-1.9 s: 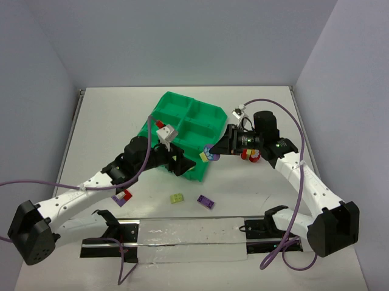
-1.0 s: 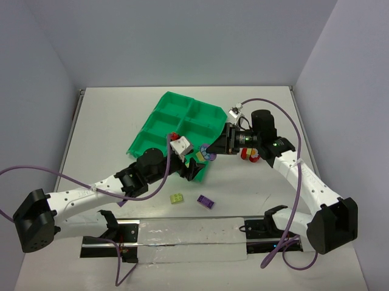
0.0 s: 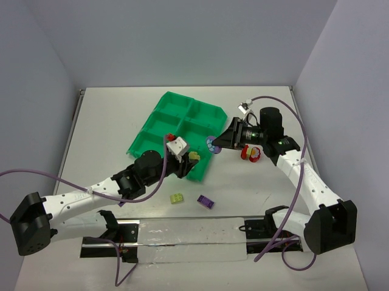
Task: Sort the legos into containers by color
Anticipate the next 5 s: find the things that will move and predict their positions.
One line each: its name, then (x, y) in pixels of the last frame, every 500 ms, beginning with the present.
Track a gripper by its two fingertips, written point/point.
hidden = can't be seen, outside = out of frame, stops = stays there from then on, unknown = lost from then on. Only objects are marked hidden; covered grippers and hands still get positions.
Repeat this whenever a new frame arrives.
round purple flower lego: (213, 144) (222, 143) (226, 144) (216, 140) (205, 133) (196, 138) (194, 137) stops
small lime lego: (194, 157) (190, 165) (188, 165) (179, 162) (177, 159) stops
robot's left gripper: (193, 155)/(198, 160) (198, 148)/(204, 150) (189, 149)/(196, 150) (177, 149)/(196, 152) (146, 138)/(166, 132) (144, 146)/(164, 141) (172, 180)/(190, 188) (172, 188)/(190, 196) (172, 192)/(190, 200) (175, 198)/(191, 206) (177, 197)/(182, 199)
robot's right gripper: (212, 143)/(215, 144) (220, 140)/(225, 142) (223, 141)/(229, 143) (215, 139)/(220, 140) (203, 130)/(209, 131) (195, 125)/(209, 127) (214, 129)/(229, 132) (220, 127)/(236, 130) stops

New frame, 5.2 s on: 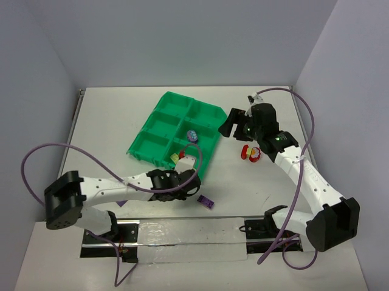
dark purple rectangular lego: (205, 202) (205, 202) (205, 202) (205, 202) (205, 202) hidden hidden hidden (190, 137) (187, 138) (186, 138)
robot's left gripper: (177, 188)/(183, 190) (178, 148)/(185, 148) (182, 149)/(188, 149) (181, 156)/(187, 156) (172, 156)/(192, 157) (170, 138)/(191, 138) (151, 133)/(173, 129) (129, 143)/(150, 135) (120, 162)/(140, 152) (111, 176)/(128, 161) (116, 203)/(127, 187)
robot's right gripper: (219, 129)/(235, 132) (220, 140)/(235, 141) (216, 171)/(229, 166) (202, 190)/(213, 182) (198, 201)/(211, 192) (199, 205)/(208, 199) (202, 185)/(209, 181) (197, 133)/(204, 133) (189, 128)/(197, 127) (184, 128)/(198, 127) (184, 124)/(198, 122)

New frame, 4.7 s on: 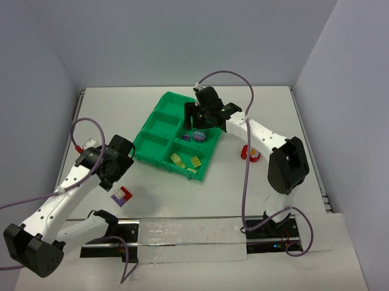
red rectangular lego: (126, 193) (126, 193) (126, 193) (126, 193) (126, 190) (126, 190) (128, 181) (138, 153) (150, 136) (154, 134) (157, 136)
purple lego brick: (119, 199) (119, 199) (119, 199) (119, 199) (121, 197) (121, 196) (122, 187) (132, 160) (144, 144) (147, 140) (147, 141)
beige lego brick: (120, 194) (120, 194) (120, 194) (120, 194) (121, 191) hidden hidden (136, 144) (143, 136) (146, 132) (146, 132)
robot's left gripper: (111, 183)/(125, 166) (117, 202)/(127, 188) (115, 201)/(125, 186) (117, 197)/(124, 187) (119, 197)/(125, 189) (118, 198)/(126, 187) (120, 192)/(124, 187) (126, 158)/(132, 153) (144, 140)/(149, 137) stops
robot's right gripper: (185, 127)/(198, 126) (184, 124)/(198, 123) (185, 127)/(198, 125) (185, 127)/(199, 126) (186, 128)/(199, 126) (186, 128)/(199, 126) (186, 128)/(200, 126) (184, 129)/(197, 127) (159, 138)/(169, 138) (152, 132)/(159, 133) (150, 132)/(154, 133)

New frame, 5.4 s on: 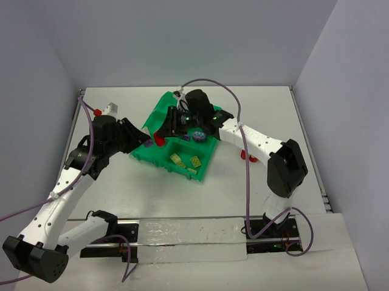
red rectangular lego: (159, 138) (177, 130) (199, 118) (205, 116) (201, 115) (203, 116) hidden hidden hidden hidden hidden
purple lego brick: (147, 141) (146, 141) (144, 140) (147, 141) (151, 140) (160, 136) (161, 134) (162, 133) (162, 133) (163, 133) (183, 127)
beige lego brick: (145, 133) (144, 133) (143, 132) (145, 133) (149, 132) (156, 128) stops
robot's left gripper: (144, 140)/(149, 136) (142, 139)/(147, 135) (141, 139)/(146, 135) (144, 139)/(149, 136) (148, 138)/(152, 135) (156, 134)/(159, 130) (158, 133)/(161, 128) stops
robot's right gripper: (157, 134)/(160, 135) (166, 130)/(169, 131) (203, 111)/(207, 112) (204, 111)/(208, 112) (202, 106)/(210, 109) (187, 118)/(193, 118) (168, 133)/(174, 129) (161, 134)/(168, 130) (160, 135)/(164, 133) (161, 134)/(163, 133) (183, 132)/(186, 132)

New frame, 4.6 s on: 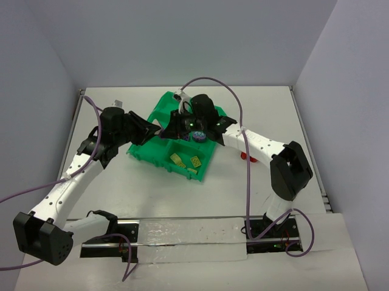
purple lego brick: (163, 133) (190, 124) (194, 135) (196, 141) stops
beige lego brick: (156, 127) (156, 126) (155, 132) (155, 138) (155, 149) (156, 152) stops
red and yellow flower lego stack: (250, 153) (250, 153) (250, 153) (250, 153) (250, 153) (250, 153) (249, 153) (248, 153) (245, 155) (243, 156) (240, 156)
robot's left gripper: (156, 132)/(159, 127) (156, 131)/(159, 127) (156, 135)/(160, 130) (154, 142)/(158, 137) (149, 151)/(161, 136) (153, 123)/(168, 112) (158, 126)/(173, 117) stops
robot's right gripper: (162, 135)/(164, 135) (189, 128)/(192, 128) (197, 131)/(203, 132) (198, 129)/(209, 130) (242, 123)/(257, 128) (255, 148)/(268, 156) (242, 152)/(250, 156) (238, 155)/(247, 159) (229, 151)/(239, 154) (238, 142)/(250, 148) (231, 154)/(244, 159)

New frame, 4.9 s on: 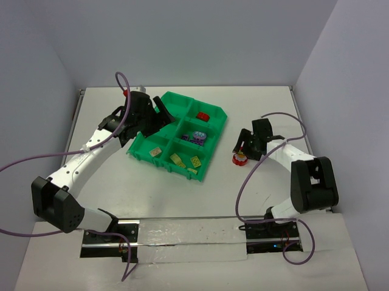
red and yellow flower lego stack: (241, 156) (239, 157) (238, 157) (238, 157) (238, 157) (238, 157) (238, 157) (238, 156) (239, 153) (239, 148) (234, 141)
robot's left gripper: (159, 129)/(174, 119) (160, 129)/(175, 120) (160, 129)/(175, 120) (160, 130)/(175, 121) (160, 131)/(175, 123) (159, 132)/(174, 123) (157, 133)/(173, 124) (156, 134)/(172, 125) (157, 134)/(173, 126) (184, 138)/(200, 133) (203, 148)/(216, 146)
robot's right gripper: (233, 151)/(246, 157) (230, 154)/(244, 158) (236, 146)/(249, 153) (238, 146)/(253, 156) (237, 145)/(251, 158) (235, 148)/(248, 161) (236, 149)/(246, 161) (237, 150)/(246, 160) (238, 147)/(248, 157) (239, 142)/(249, 152) (231, 132)/(242, 142)

